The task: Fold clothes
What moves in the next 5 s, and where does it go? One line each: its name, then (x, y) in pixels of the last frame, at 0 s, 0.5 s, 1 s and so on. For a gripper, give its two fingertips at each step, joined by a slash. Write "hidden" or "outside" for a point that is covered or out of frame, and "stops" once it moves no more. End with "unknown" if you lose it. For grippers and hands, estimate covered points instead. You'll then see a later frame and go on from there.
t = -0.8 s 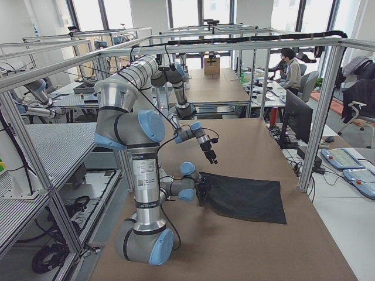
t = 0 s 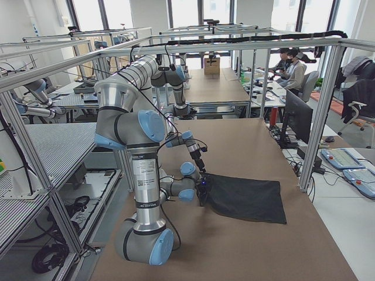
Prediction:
black cloth garment: (245, 198) (245, 198) (244, 198) (238, 197) (237, 198) (236, 198) (238, 199) (241, 200) stops
left gripper: (201, 205)/(203, 205) (201, 205)/(203, 205) (201, 205)/(203, 205) (198, 202)/(199, 201) (204, 200)/(206, 200) (211, 199)/(213, 198) (219, 199)/(222, 199) (227, 202)/(229, 201) (233, 202)/(235, 201) (234, 199)/(238, 199) (236, 196)/(241, 196)
right gripper: (202, 174)/(206, 173) (201, 173)/(204, 172) (200, 171)/(201, 170) (197, 163)/(199, 163) (203, 160)/(205, 159) (210, 156)/(212, 156) (223, 155)/(226, 154) (233, 160)/(236, 158) (242, 163)/(245, 162) (245, 161)/(250, 161) (249, 159)/(254, 159)

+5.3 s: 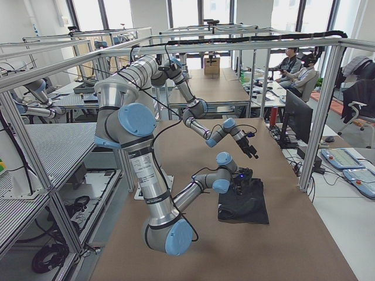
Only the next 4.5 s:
left gripper: (237, 194)/(243, 194) (234, 197)/(239, 196) (233, 200)/(239, 199) (237, 204)/(242, 203) (240, 208)/(246, 207) (249, 214)/(254, 214) (271, 225)/(276, 228) outside outside outside
right gripper: (251, 157)/(257, 158) (252, 153)/(258, 153) (252, 150)/(259, 150) (252, 150)/(259, 150) (252, 149)/(259, 150) (252, 149)/(258, 149) (252, 147)/(258, 147) (247, 135)/(252, 135) (241, 123)/(246, 123) (238, 117)/(243, 117)

